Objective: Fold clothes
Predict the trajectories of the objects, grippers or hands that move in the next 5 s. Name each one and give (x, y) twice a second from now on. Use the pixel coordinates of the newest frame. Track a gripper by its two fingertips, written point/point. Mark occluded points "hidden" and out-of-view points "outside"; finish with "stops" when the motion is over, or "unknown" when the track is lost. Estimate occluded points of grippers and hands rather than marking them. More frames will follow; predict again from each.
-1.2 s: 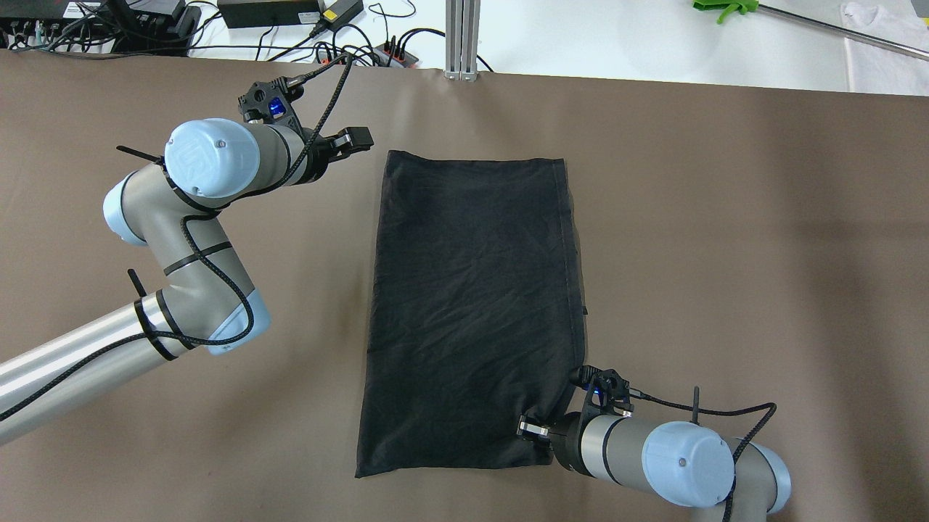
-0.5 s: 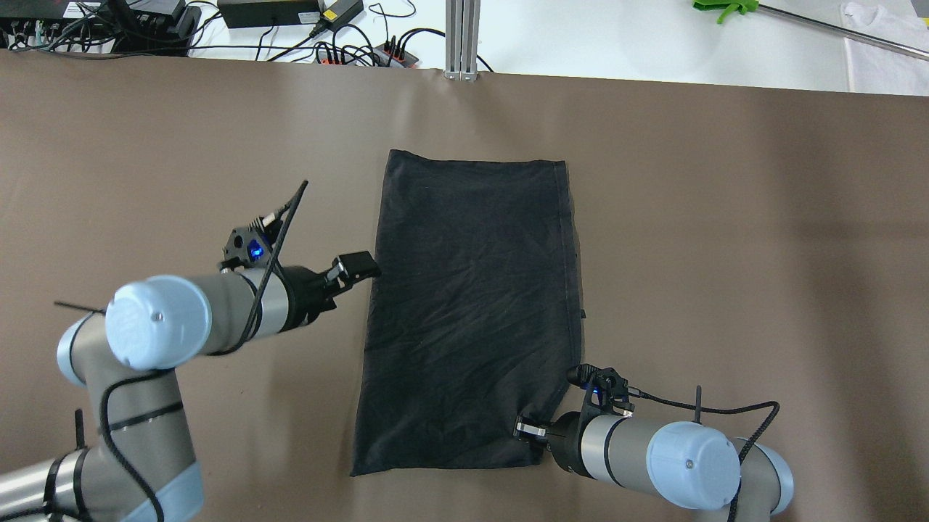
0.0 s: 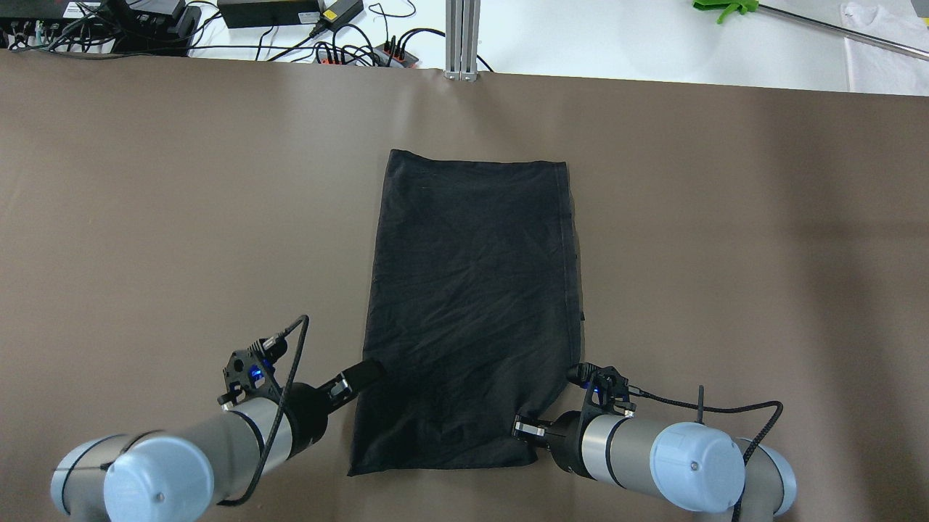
black garment: (472, 312) (472, 312) (472, 312) (472, 314) (472, 334) (472, 353) (472, 363) (477, 326) (479, 302) (480, 292) (480, 288)
robot's left gripper: (341, 397)/(382, 368) (340, 453)/(382, 427) (340, 468)/(383, 444) (349, 461)/(375, 447) (367, 452)/(369, 452) (346, 455)/(347, 454) (350, 459)/(352, 458) (362, 350)/(363, 349) (395, 252)/(396, 251) (385, 220)/(386, 219) (383, 221)/(384, 220)
robot's right gripper: (514, 429)/(517, 430) (514, 430)/(517, 431) (513, 429)/(516, 430) (513, 430)/(516, 431) (510, 431)/(513, 432) (504, 463)/(508, 464) (498, 496)/(501, 497) (507, 413)/(510, 414) (523, 335)/(526, 337) (531, 296)/(534, 298) (529, 286)/(532, 288)

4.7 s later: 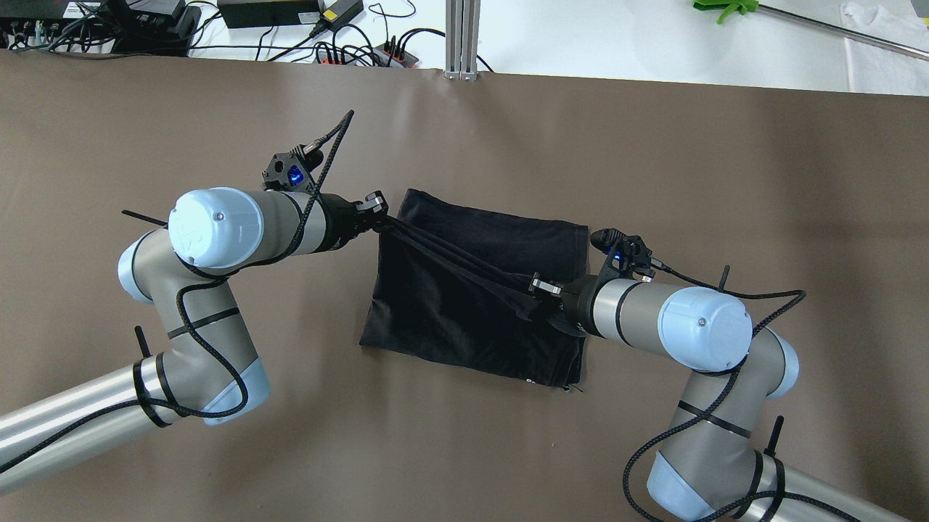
robot's left gripper: (383, 220)/(384, 219) (385, 220)/(386, 219) (389, 217)/(395, 213) (368, 229)/(407, 204) (357, 212)/(398, 186) (325, 187)/(366, 160) (312, 191)/(353, 165) (306, 194)/(348, 169) (306, 194)/(347, 169) (277, 180)/(319, 158) (127, 147)/(179, 137)
robot's right gripper: (532, 291)/(535, 292) (526, 285)/(529, 286) (519, 282)/(522, 283) (516, 279)/(526, 284) (501, 261)/(540, 282) (466, 290)/(510, 311) (455, 288)/(501, 303) (479, 247)/(524, 258) (535, 206)/(579, 213) (573, 185)/(619, 188) (715, 186)/(764, 173)

